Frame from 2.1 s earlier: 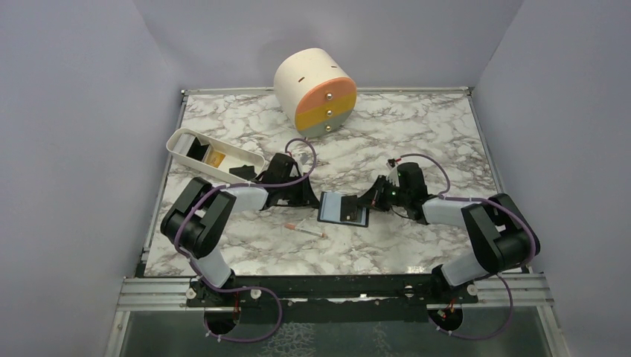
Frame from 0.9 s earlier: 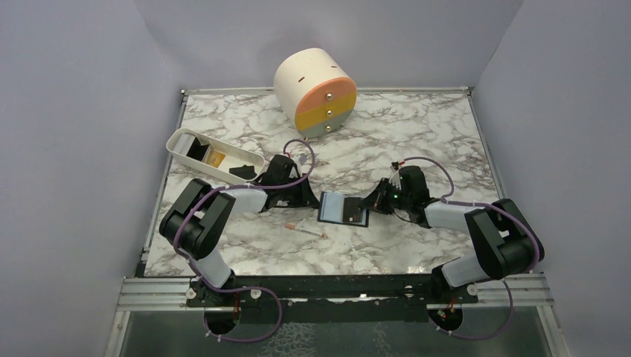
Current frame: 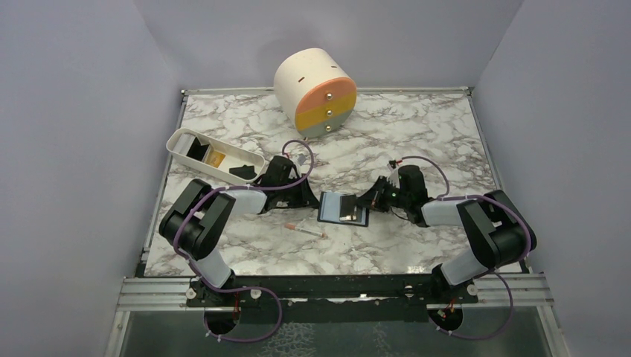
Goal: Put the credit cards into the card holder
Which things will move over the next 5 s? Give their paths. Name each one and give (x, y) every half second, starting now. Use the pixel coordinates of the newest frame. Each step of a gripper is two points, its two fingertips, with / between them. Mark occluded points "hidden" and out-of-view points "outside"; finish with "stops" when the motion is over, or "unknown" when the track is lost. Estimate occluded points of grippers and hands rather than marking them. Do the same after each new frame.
black credit card: (349, 206) (351, 207) (354, 207) (354, 207) (346, 207) (342, 207) (337, 208) (337, 208) (334, 208) hidden hidden
robot's right gripper: (355, 201)/(356, 202) (355, 201)/(356, 201) (349, 199)/(354, 202) (352, 200)/(358, 203) (340, 203)/(347, 205) (340, 203)/(348, 205) (350, 195)/(369, 199) (350, 199)/(372, 203) (347, 199)/(367, 204) (342, 199)/(358, 202) (335, 199)/(347, 203)

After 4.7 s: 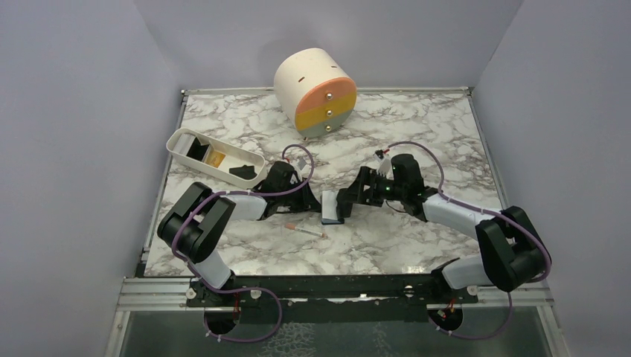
robot's left gripper: (320, 207)/(322, 207) (321, 208)/(323, 208) (322, 208)/(324, 208) (322, 206)/(325, 206) (322, 202)/(324, 202) (327, 202)/(330, 201) (316, 194)/(317, 194) (315, 207)/(315, 207) (322, 205)/(322, 205) stops
robot's right gripper: (339, 198)/(353, 201) (334, 199)/(345, 203) (333, 204)/(339, 206) (331, 205)/(338, 206) (332, 205)/(338, 206) (332, 205)/(338, 205) (333, 205)/(338, 205) (332, 206)/(338, 205) (328, 207)/(333, 207) stops

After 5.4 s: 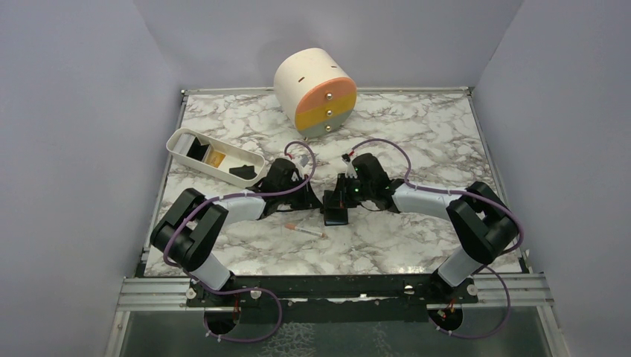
robot's left gripper: (322, 205)/(322, 205) (327, 192)/(328, 192) (328, 197)/(328, 197) (328, 197)/(328, 197) (328, 197)/(328, 197) (328, 197)/(328, 197) (327, 198)/(328, 198) (327, 199)/(328, 199) (327, 202)/(327, 202) (326, 202)/(326, 202) (324, 197)/(324, 197)

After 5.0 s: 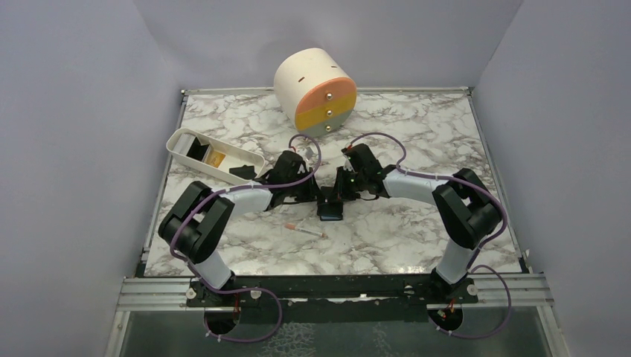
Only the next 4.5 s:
robot's left gripper: (324, 197)/(324, 197) (325, 196)/(325, 196) (325, 196)/(325, 196) (327, 196)/(327, 196) (326, 198)/(326, 198) (326, 199)/(326, 199) (325, 196)/(325, 196) (318, 159)/(330, 161) (295, 143)/(322, 150) unknown
robot's right gripper: (329, 200)/(330, 201) (329, 201)/(330, 201) (329, 202)/(330, 202) (328, 202)/(329, 202) (328, 201)/(329, 201) (328, 202)/(329, 202) (327, 200)/(329, 200) (333, 177)/(356, 178) (358, 152)/(385, 152) unknown

